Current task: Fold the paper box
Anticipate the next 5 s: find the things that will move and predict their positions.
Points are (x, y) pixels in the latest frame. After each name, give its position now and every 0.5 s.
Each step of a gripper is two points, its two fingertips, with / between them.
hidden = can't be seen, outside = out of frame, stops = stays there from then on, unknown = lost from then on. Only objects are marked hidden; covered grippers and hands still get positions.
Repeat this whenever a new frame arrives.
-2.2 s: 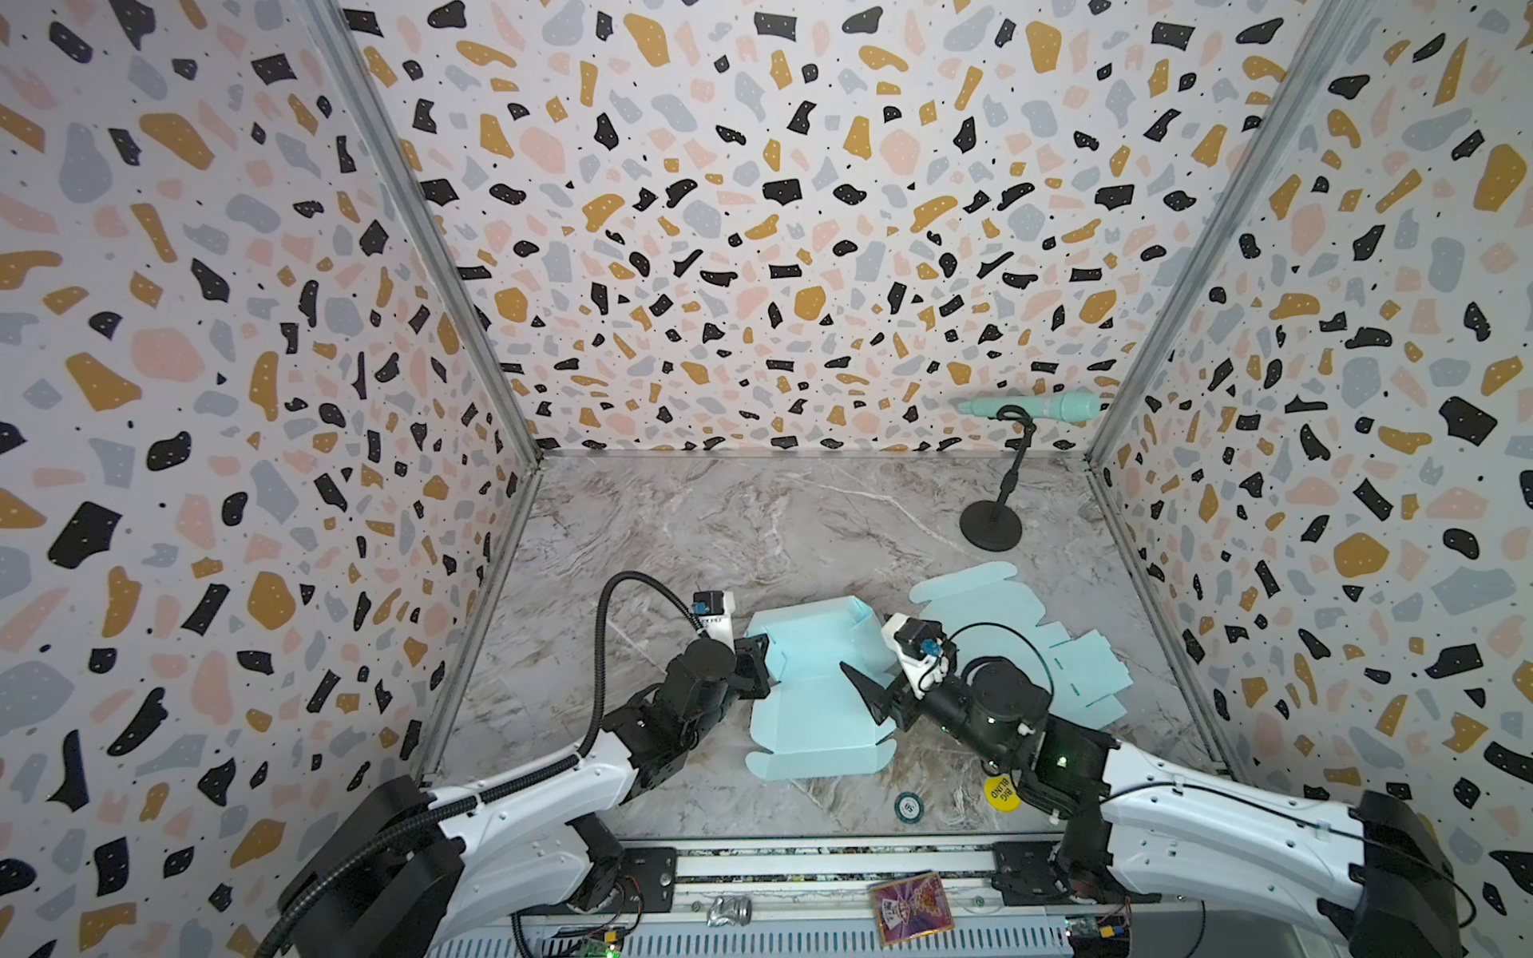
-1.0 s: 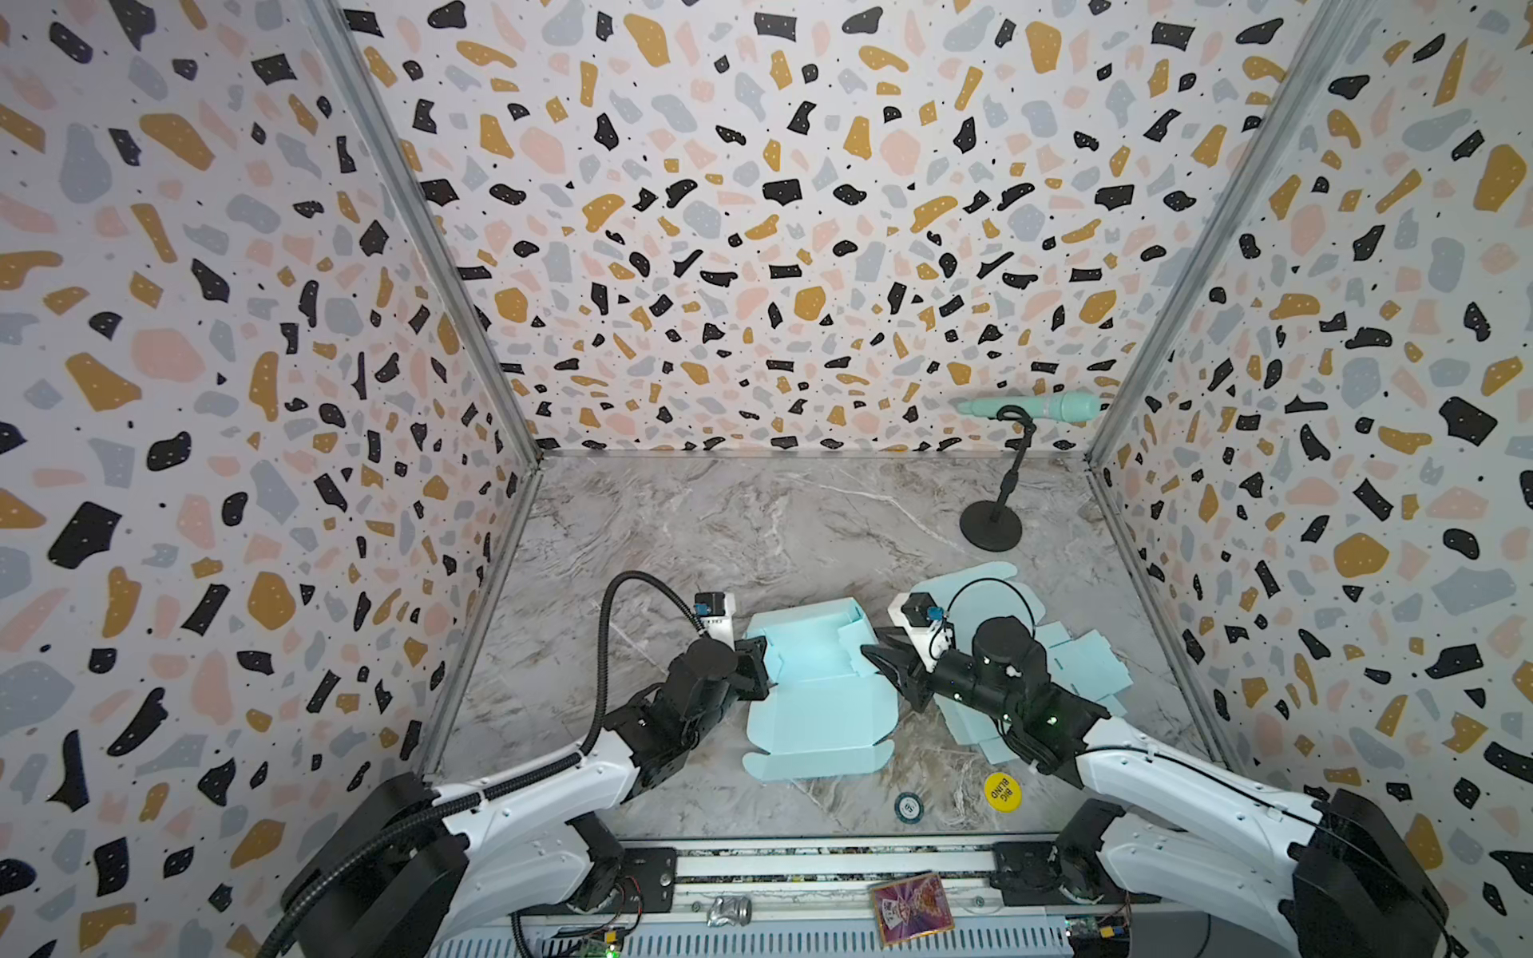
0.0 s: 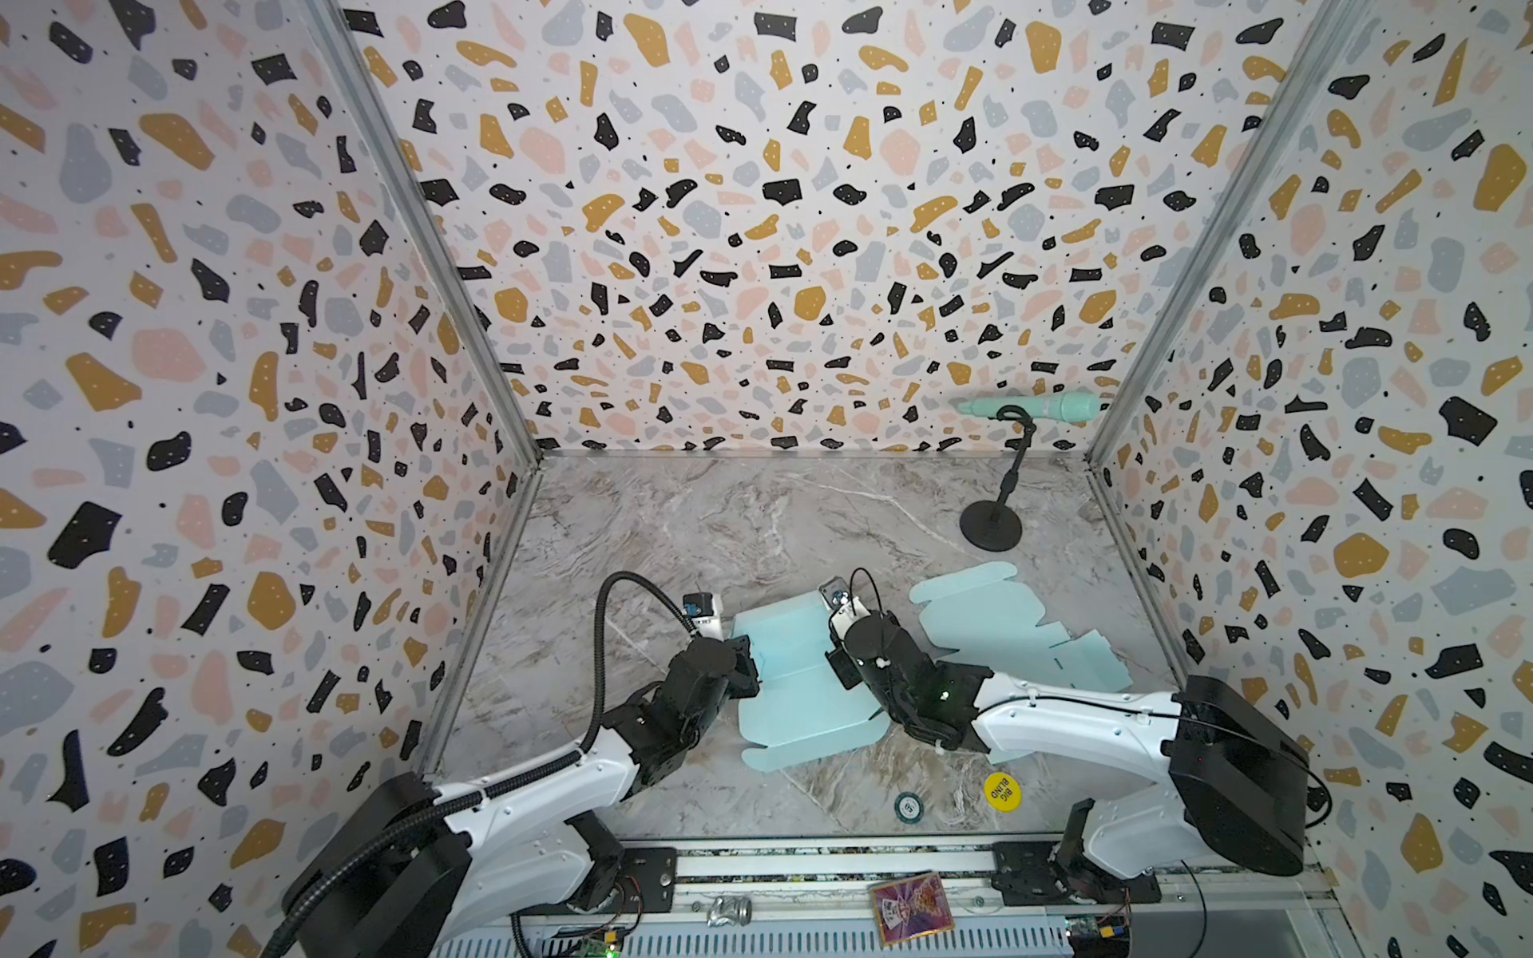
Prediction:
robot's left gripper: (744, 641)/(749, 641) (736, 644)/(740, 644) (730, 648)/(735, 647) (735, 647)/(740, 646) (745, 656)/(749, 656) (754, 645)/(758, 646) (758, 642)/(765, 644) (742, 657)/(762, 661) (734, 648)/(755, 652) (724, 647)/(743, 650) (717, 615)/(737, 616)
robot's right gripper: (830, 620)/(841, 612) (822, 613)/(831, 608) (817, 600)/(822, 597) (810, 609)/(829, 598) (811, 641)/(851, 616) (820, 618)/(855, 589) (801, 639)/(830, 607) (803, 628)/(831, 599) (796, 626)/(821, 594) (796, 627)/(818, 597) (808, 606)/(824, 581)

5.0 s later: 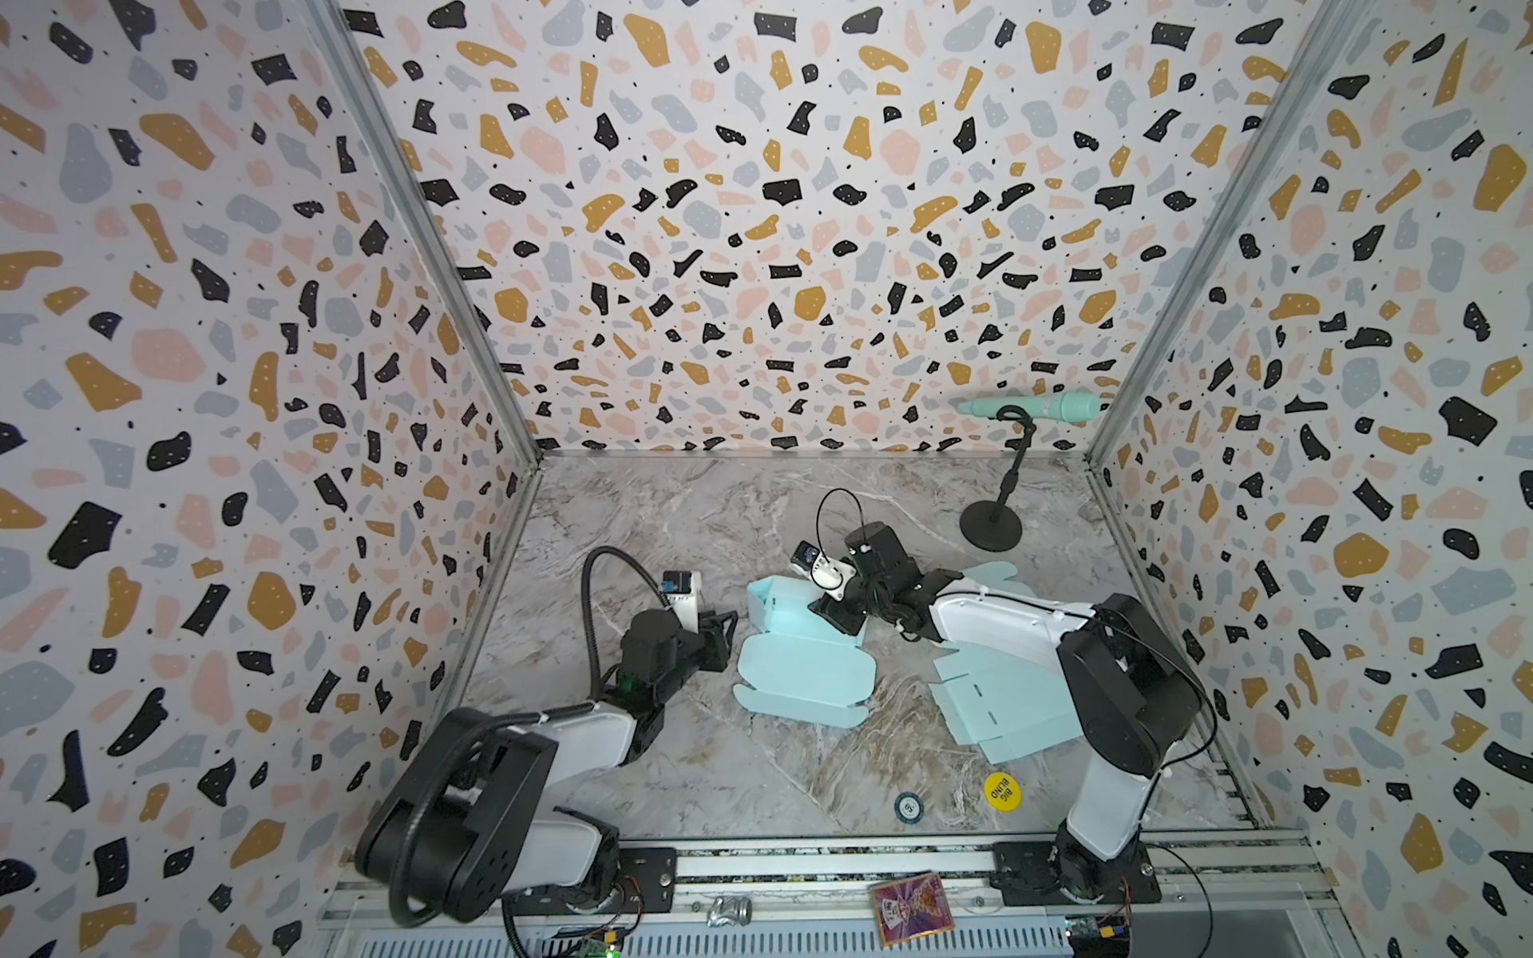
light blue paper box: (805, 654) (803, 648) (804, 641) (807, 638) (813, 641) (817, 645) (807, 651) (814, 639) (822, 639) (830, 640) (835, 645)
robot's left gripper: (717, 615)/(736, 616) (752, 604)/(772, 610) (778, 609)/(796, 617) (730, 584)/(747, 586) (750, 574)/(767, 576) (763, 605)/(781, 610) (780, 622)/(798, 630) (741, 586)/(759, 592) (741, 565)/(760, 570) (768, 593)/(788, 601) (761, 605)/(788, 617)

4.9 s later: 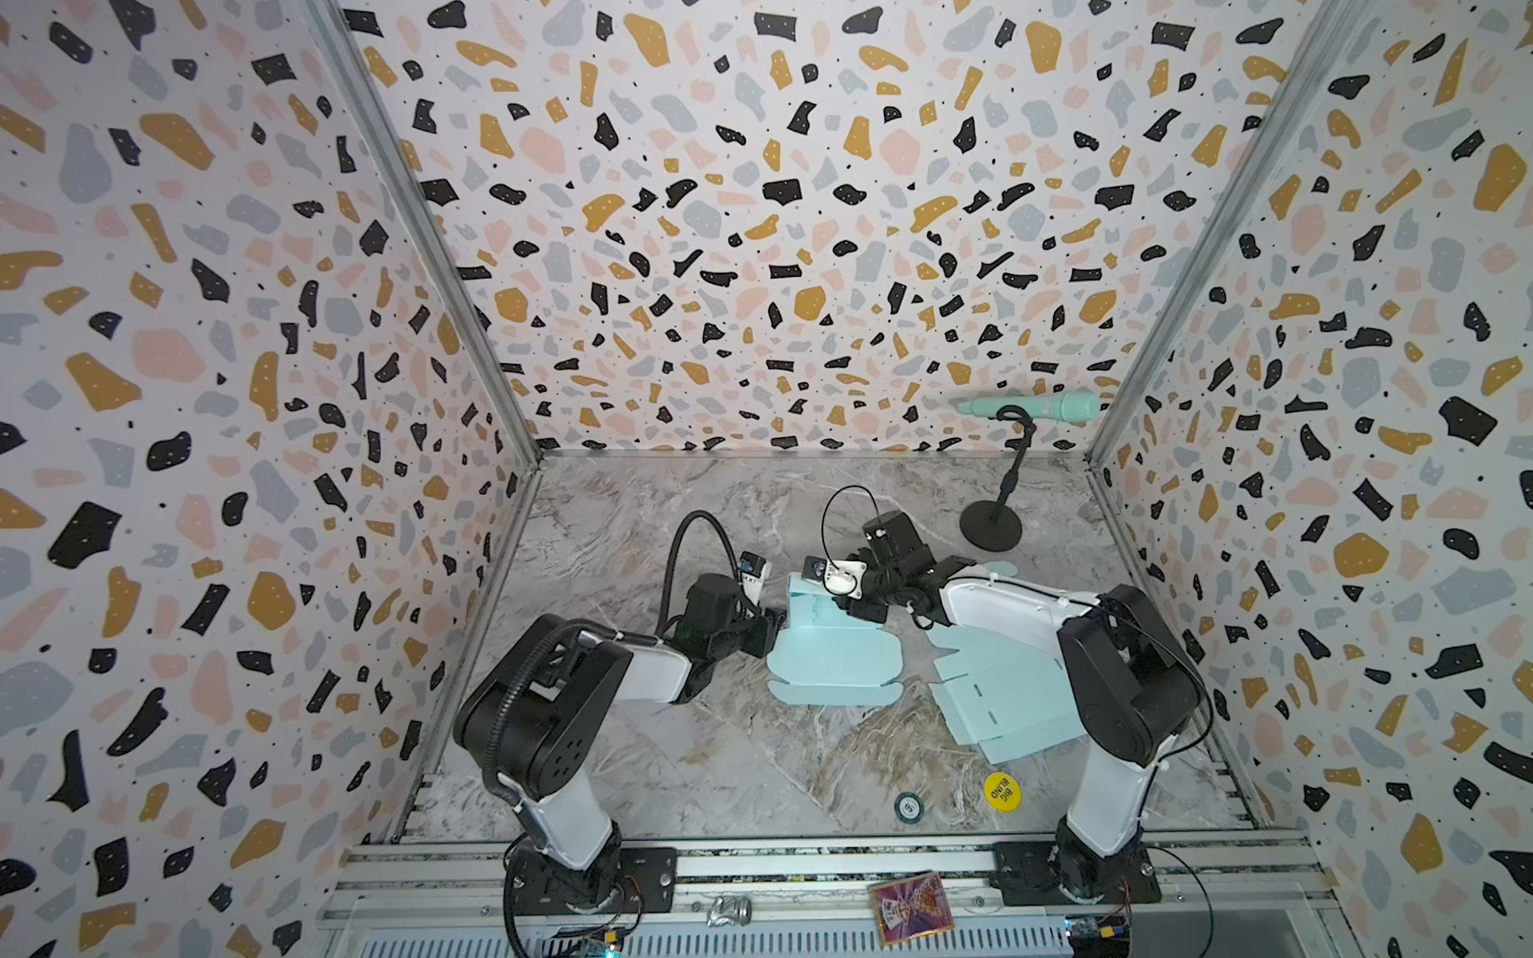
light blue paper box: (836, 644) (832, 647) (829, 649) (821, 656) (813, 663) (808, 668) (809, 670) (810, 671) (821, 653) (837, 628) (844, 619)
robot's left gripper: (762, 606)/(788, 616) (779, 611)/(806, 627) (783, 608)/(802, 621) (781, 594)/(795, 602) (777, 589)/(782, 591) (787, 600)/(791, 602) (785, 605)/(789, 607) (782, 602)/(791, 607) (769, 606)/(797, 620) (729, 599)/(773, 603) (741, 629)/(794, 620)
robot's right gripper: (832, 599)/(837, 576) (826, 601)/(831, 578) (827, 600)/(832, 577) (826, 599)/(831, 577) (813, 609)/(820, 583) (814, 642)/(830, 606) (798, 638)/(820, 601) (813, 614)/(840, 578) (823, 602)/(847, 571) (850, 575)/(874, 558) (870, 566)/(891, 557)

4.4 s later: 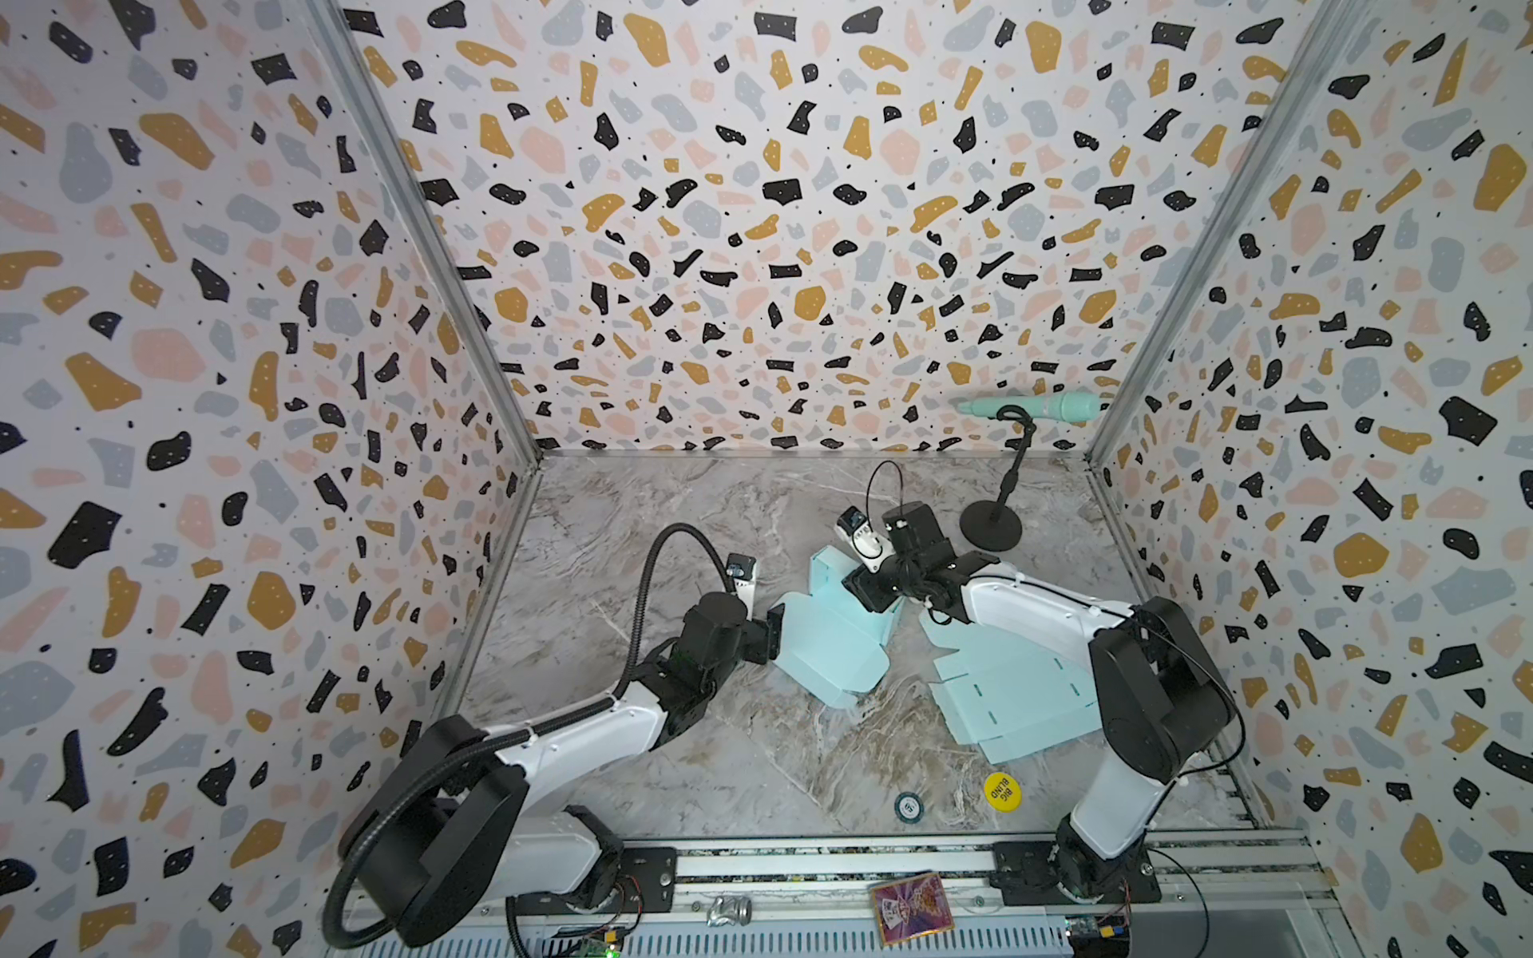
light blue paper box: (836, 630) (843, 621) (850, 612) (853, 608) (853, 608) (843, 596) (808, 593) (769, 632) (779, 650) (788, 661) (796, 663)
robot's left gripper: (739, 596)/(781, 607) (734, 627)/(788, 619) (775, 629)/(809, 620) (788, 639)/(814, 627) (808, 629)/(818, 623) (800, 620)/(801, 619) (777, 544)/(778, 544) (739, 588)/(740, 588) (757, 599)/(758, 600) (771, 604)/(772, 605) (783, 608)/(783, 609)
robot's right gripper: (844, 580)/(867, 560) (869, 565)/(890, 556) (866, 572)/(888, 562) (866, 573)/(889, 563) (866, 574)/(889, 564) (870, 586)/(898, 573) (892, 603)/(925, 570) (871, 596)/(892, 548) (868, 600)/(886, 545) (865, 610)/(877, 556) (844, 607)/(848, 562)

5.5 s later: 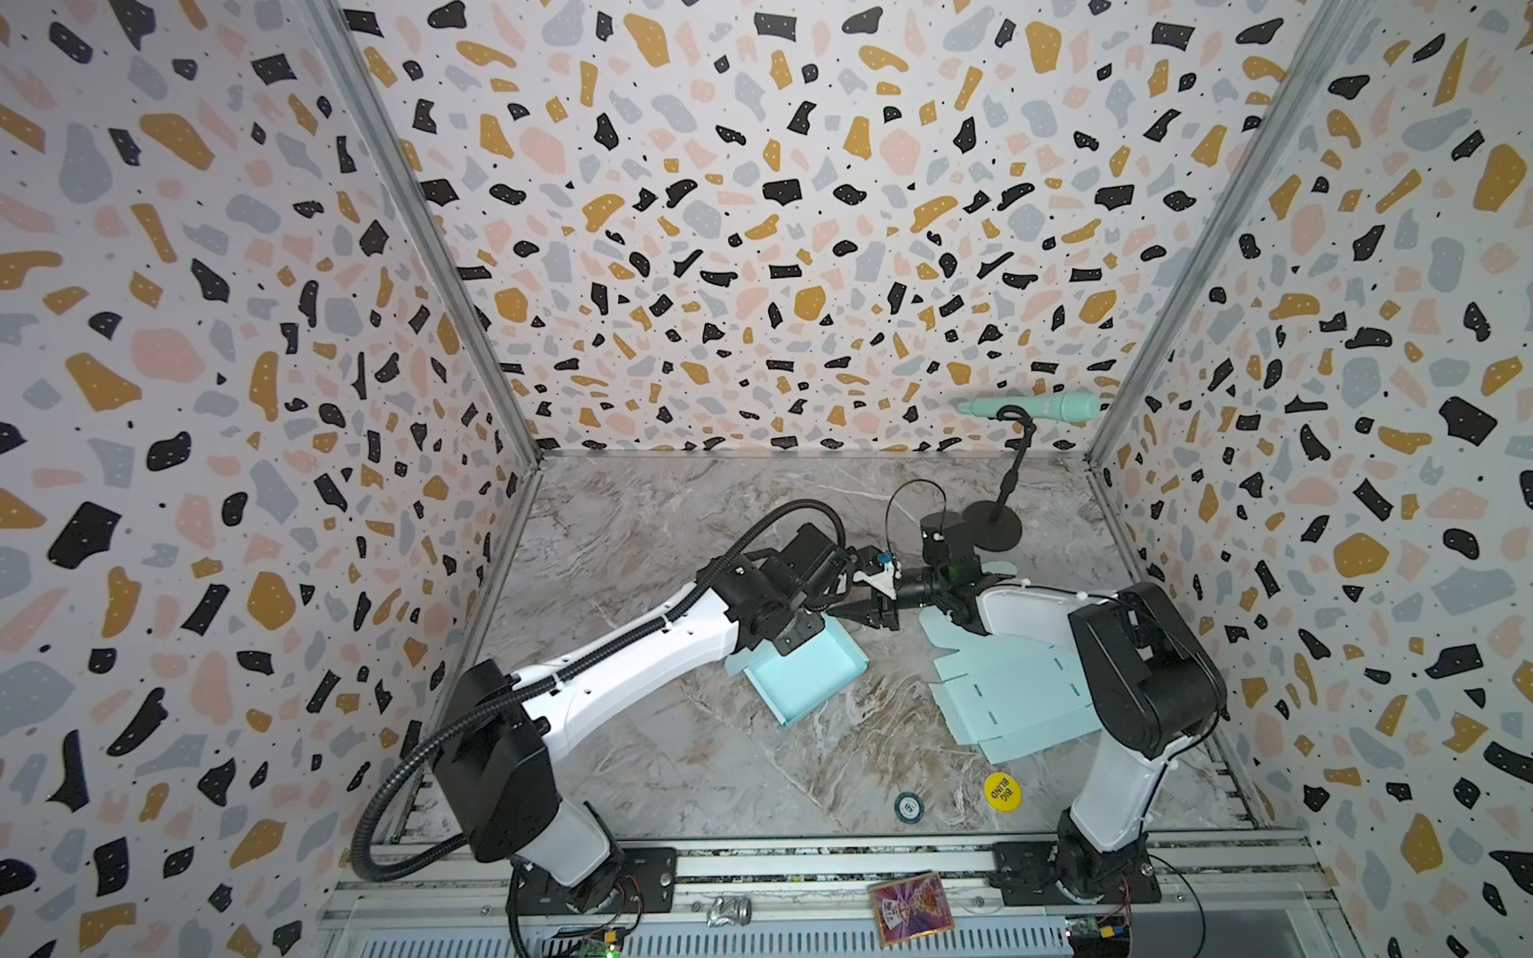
light blue paper box: (798, 659) (798, 659) (798, 654) (796, 639) (804, 633) (809, 628) (811, 624) (812, 621) (804, 615) (790, 609) (777, 609)
robot's left gripper: (790, 604)/(791, 605) (791, 604)/(791, 606) (790, 603)/(790, 604) (722, 559)/(774, 592) (711, 596)/(764, 612) (724, 589)/(762, 599) (728, 594)/(764, 603) (741, 601)/(752, 604) (748, 604)/(749, 604) (735, 598)/(735, 598) (725, 602)/(726, 602)
robot's right gripper: (829, 610)/(829, 584) (831, 604)/(831, 588) (836, 593)/(836, 591) (847, 597)/(847, 596) (858, 592)/(858, 591) (862, 588)/(862, 587) (863, 582)/(864, 581) (863, 581)/(864, 580) (858, 580)/(858, 580) (832, 576)/(833, 575) (818, 579)/(819, 577)

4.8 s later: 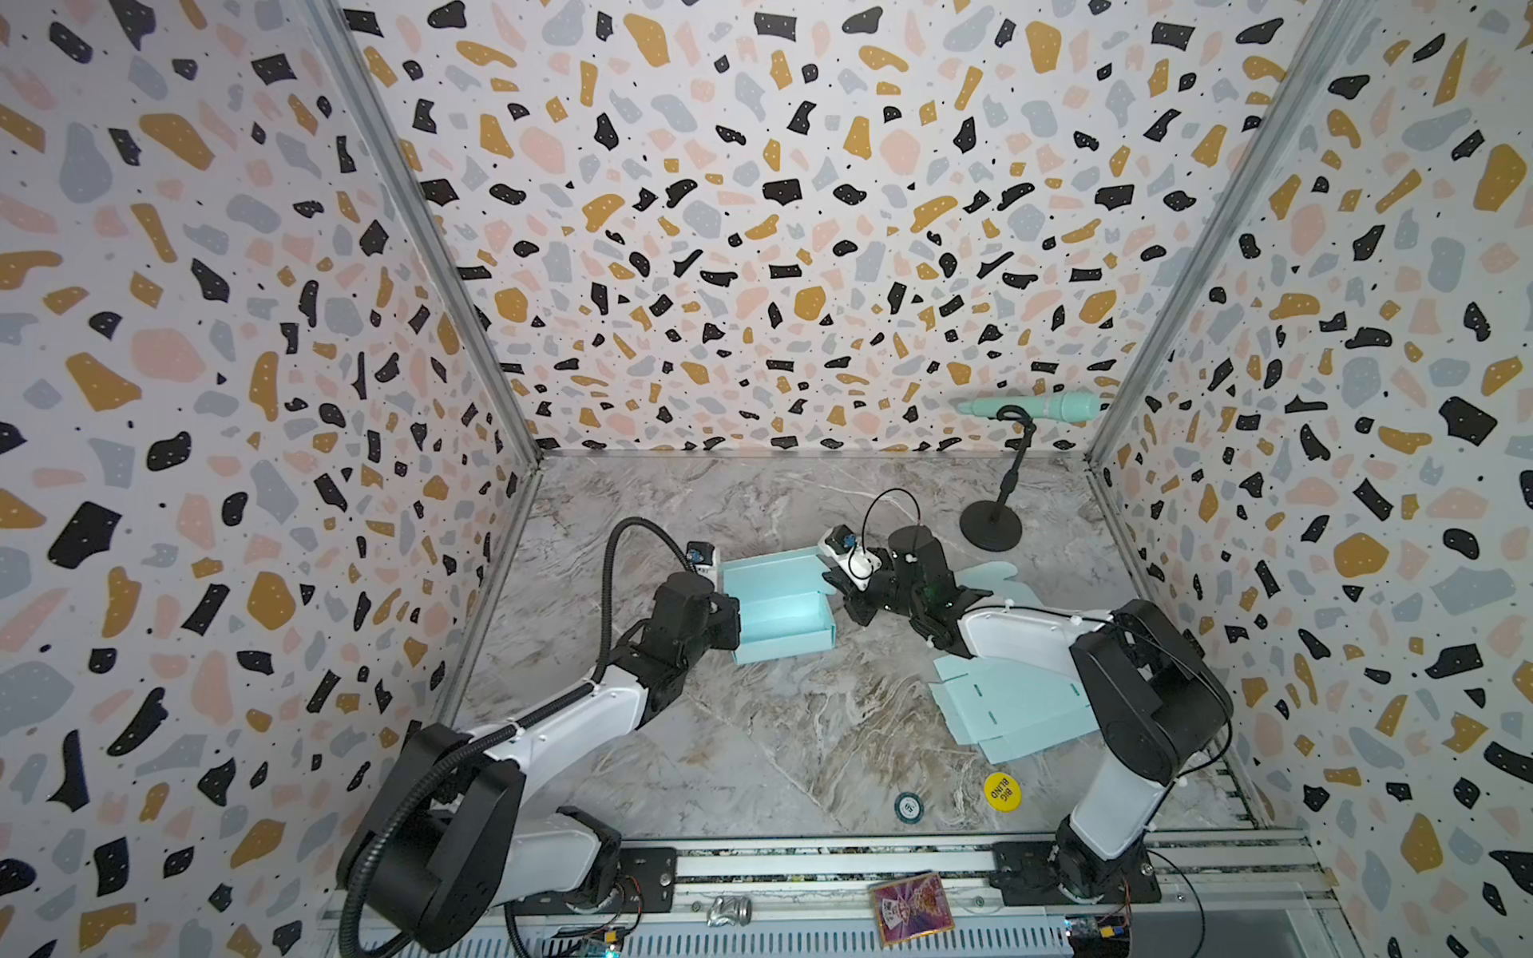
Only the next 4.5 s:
light blue paper box: (778, 606) (774, 613) (769, 621) (765, 630) (760, 636) (759, 639) (761, 641) (767, 642) (776, 640) (784, 639)
robot's left gripper: (729, 599)/(729, 600) (723, 603)/(723, 603) (722, 612)/(722, 612) (718, 625)/(719, 625) (715, 633)/(716, 633) (713, 635)/(714, 635) (718, 639)/(718, 639) (720, 652)/(721, 652) (725, 652)/(726, 652) (734, 648)/(735, 648)
robot's right gripper: (822, 576)/(823, 575) (810, 591)/(814, 587) (803, 594)/(808, 589) (800, 607)/(805, 602) (796, 615)/(801, 610) (794, 617)/(799, 613) (795, 622)/(801, 617) (799, 647)/(808, 638) (812, 673)/(837, 646) (825, 579)/(856, 559)

